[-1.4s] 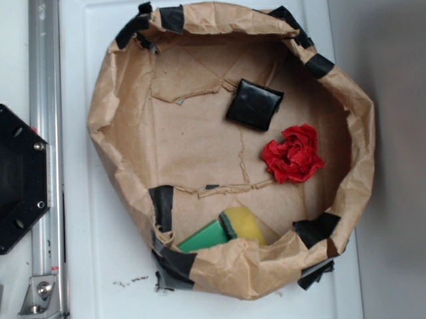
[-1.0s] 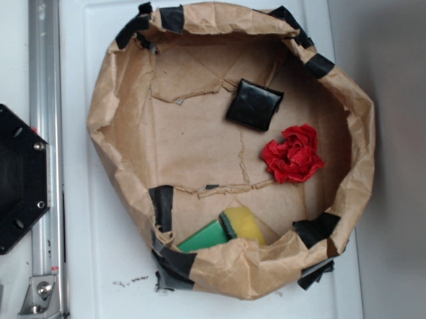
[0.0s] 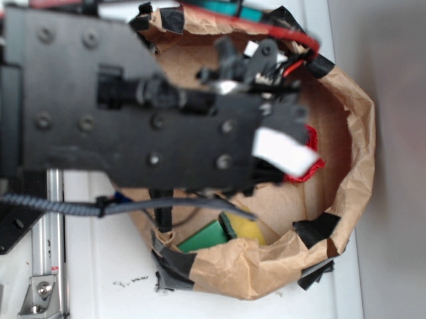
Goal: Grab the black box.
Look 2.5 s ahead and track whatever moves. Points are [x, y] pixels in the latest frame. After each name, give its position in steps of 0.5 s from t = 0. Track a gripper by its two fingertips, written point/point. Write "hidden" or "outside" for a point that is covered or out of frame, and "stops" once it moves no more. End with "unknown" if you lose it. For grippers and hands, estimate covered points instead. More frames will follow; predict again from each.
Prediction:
black robot gripper: [230, 163]/[256, 90] [225, 165]/[252, 94] [226, 163]/[252, 94] [233, 154]/[256, 89] [239, 145]/[261, 83] [245, 138]/[265, 78]

